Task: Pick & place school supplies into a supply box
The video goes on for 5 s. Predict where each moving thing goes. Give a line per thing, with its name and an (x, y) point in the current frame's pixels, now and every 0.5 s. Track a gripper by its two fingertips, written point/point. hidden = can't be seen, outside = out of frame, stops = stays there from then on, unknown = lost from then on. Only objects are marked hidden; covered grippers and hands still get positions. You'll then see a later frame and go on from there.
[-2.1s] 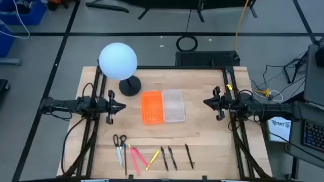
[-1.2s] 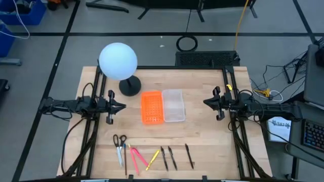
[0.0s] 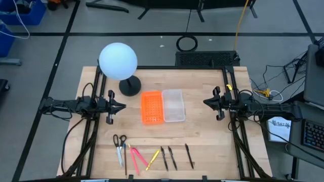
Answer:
robot's left gripper: (126, 105)/(126, 107) (126, 106)/(126, 107) (127, 101)/(127, 102) (127, 104)/(127, 104) (116, 125)/(116, 125) (114, 144)/(115, 144) (120, 141)/(125, 142) (115, 140)/(125, 139) (116, 139)/(123, 138) (118, 139)/(123, 139) (123, 138)/(124, 138)

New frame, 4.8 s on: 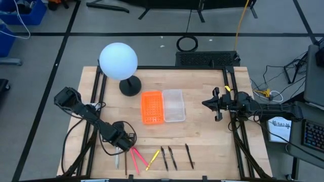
black-handled scissors: (118, 151) (117, 149) hidden hidden (173, 102) (172, 99) (171, 97) (171, 97) (171, 104) (172, 107) (172, 107)
robot's left gripper: (121, 138)/(124, 138) (124, 133)/(125, 134) (132, 119)/(133, 119) (160, 94)/(161, 94) (179, 91)/(181, 91) (175, 92)/(176, 92) (173, 92)/(174, 92) (171, 93)/(173, 93) (173, 96)/(174, 96) (172, 97)/(177, 98) (156, 95)/(160, 98)

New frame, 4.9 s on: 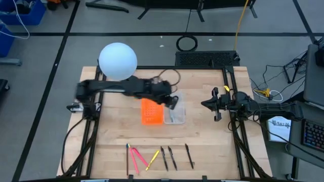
robot's left gripper: (166, 99)/(171, 102) (130, 96)/(130, 96) (138, 128)/(138, 128) (127, 120)/(127, 120) (127, 121)/(127, 121) (129, 110)/(129, 111) (129, 105)/(129, 107) stops
robot's right gripper: (200, 104)/(200, 104) (200, 105)/(200, 105) (200, 105)/(200, 105) (201, 105)/(201, 105) (202, 103)/(202, 103) (200, 108)/(200, 108) (189, 140)/(189, 140) (187, 158)/(187, 158) (187, 152)/(191, 150) (187, 158)/(193, 155) (188, 159)/(193, 156)

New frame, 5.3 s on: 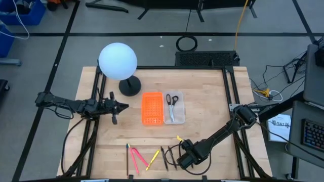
black pen: (189, 156) hidden hidden hidden (172, 103) (174, 104) stops
robot's right gripper: (196, 157)/(201, 154) (197, 155)/(198, 155) (187, 145)/(187, 145) (174, 111)/(174, 111) (171, 107)/(171, 107) (174, 108)/(174, 108) (173, 108)/(176, 107) (173, 110)/(176, 107) (172, 131)/(172, 128) (179, 123)/(179, 123) (184, 130)/(184, 130)

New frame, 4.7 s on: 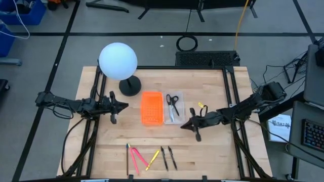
brown pencil with blue cap: (127, 159) (127, 159) (127, 159) (127, 159) (127, 159) (127, 159) (125, 160) (125, 158) (123, 157) (134, 143) (155, 119)
robot's left gripper: (129, 104)/(129, 105) (125, 101)/(125, 101) (127, 108)/(127, 108) (126, 138)/(126, 138) (133, 148)/(134, 149) (121, 144)/(127, 147) (123, 146)/(127, 148) (123, 146)/(127, 148) (125, 145)/(126, 146) (137, 134)/(138, 134) (160, 105)/(160, 105)
robot's right gripper: (180, 128)/(180, 128) (187, 124)/(187, 124) (191, 122)/(191, 122) (193, 127)/(193, 127) (195, 129)/(195, 129) stops

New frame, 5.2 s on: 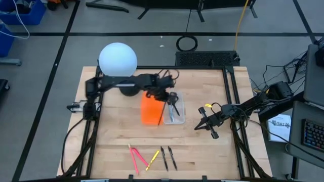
brown pencil with blue cap: (164, 109) (172, 105) (169, 106) (169, 109) stops
robot's left gripper: (167, 100)/(167, 101) (173, 97)/(174, 97) (169, 98)/(171, 98) (169, 91)/(173, 93) (156, 90)/(156, 90) (139, 104)/(139, 104) (133, 113)/(133, 113) (130, 107)/(130, 107) (130, 102)/(130, 103) stops
robot's right gripper: (194, 129)/(194, 129) (194, 130)/(194, 130) (194, 130)/(194, 130) (194, 130)/(194, 130) (195, 132)/(195, 132) (195, 132)/(195, 132) (192, 125)/(192, 125) (182, 115)/(182, 115) (181, 125)/(181, 125) (175, 162)/(175, 162) (172, 158)/(173, 157)

